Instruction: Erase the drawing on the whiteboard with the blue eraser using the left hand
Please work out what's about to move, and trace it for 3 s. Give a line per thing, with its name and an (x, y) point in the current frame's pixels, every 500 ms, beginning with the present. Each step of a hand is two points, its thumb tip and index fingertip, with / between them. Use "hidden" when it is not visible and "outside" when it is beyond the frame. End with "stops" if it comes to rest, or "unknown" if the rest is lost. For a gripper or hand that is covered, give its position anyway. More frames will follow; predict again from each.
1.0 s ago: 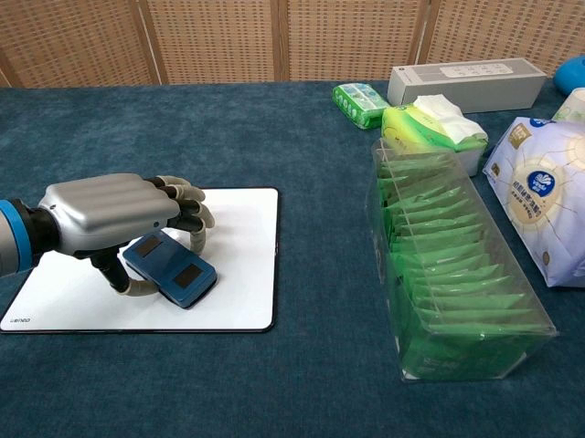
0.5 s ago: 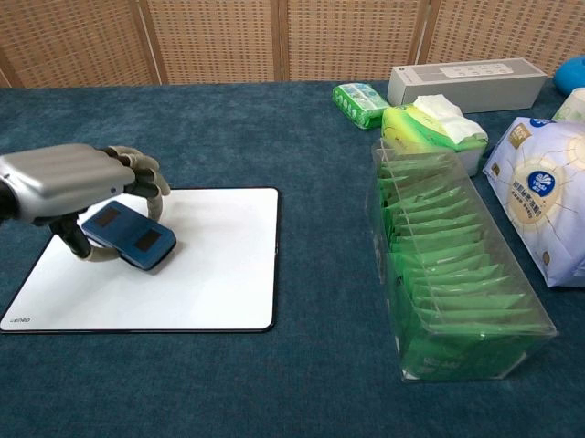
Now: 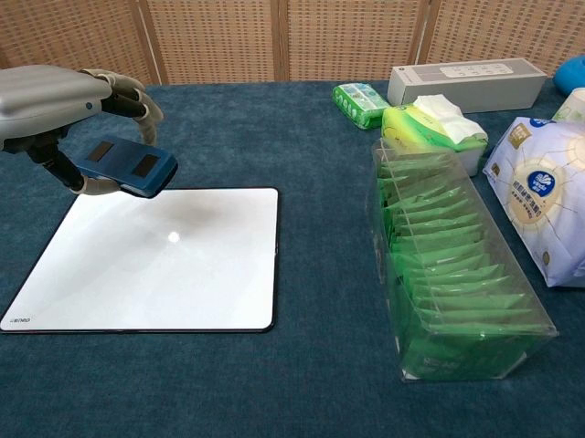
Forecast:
blue eraser: (126, 167) (129, 199) (103, 184) (54, 193) (69, 216) (87, 207) (87, 207)
left robot hand: (119, 186)/(150, 144) (120, 218)/(153, 179) (94, 204)/(126, 162) (32, 208)/(70, 154) (10, 222)/(67, 142) outside outside

